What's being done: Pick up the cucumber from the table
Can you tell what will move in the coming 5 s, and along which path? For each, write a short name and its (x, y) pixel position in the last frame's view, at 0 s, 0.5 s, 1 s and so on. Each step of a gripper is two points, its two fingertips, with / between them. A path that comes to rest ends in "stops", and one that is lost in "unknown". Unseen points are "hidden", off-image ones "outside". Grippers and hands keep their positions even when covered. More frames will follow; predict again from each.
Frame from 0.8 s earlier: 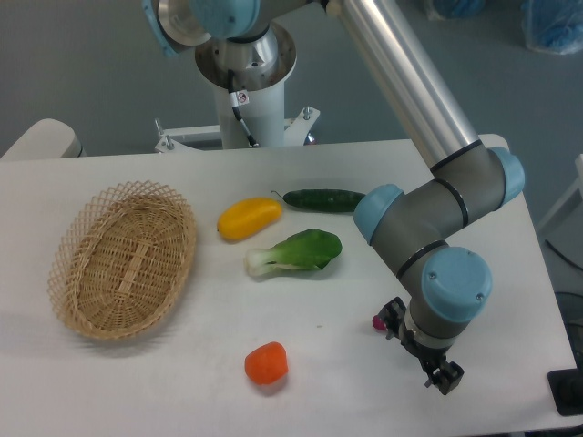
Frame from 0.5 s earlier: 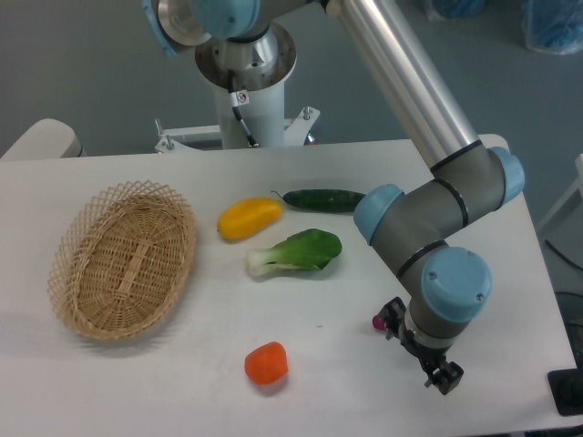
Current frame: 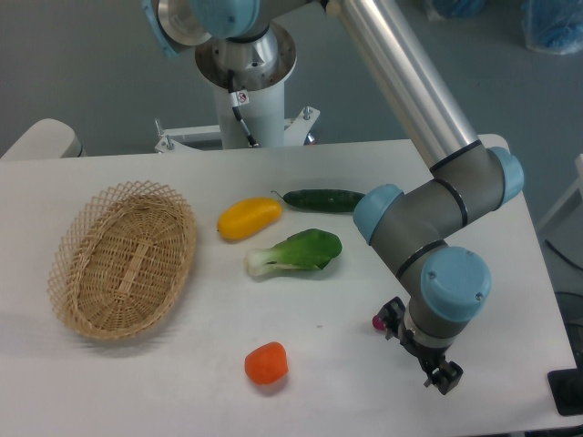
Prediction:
dark green cucumber: (326, 201) (326, 201) (326, 201) (326, 201) (326, 201) (326, 201) (326, 201) (334, 203) (350, 206) (372, 220) (380, 275)
gripper: (430, 380)/(394, 337) (428, 370)/(391, 329) (405, 312)/(374, 273) (393, 268)/(369, 228) (381, 249)/(362, 209) (358, 232)/(342, 192) (351, 226)/(335, 188) (348, 216)/(341, 200) (373, 205)/(369, 197) (396, 215)/(392, 206) (413, 268)/(408, 260)

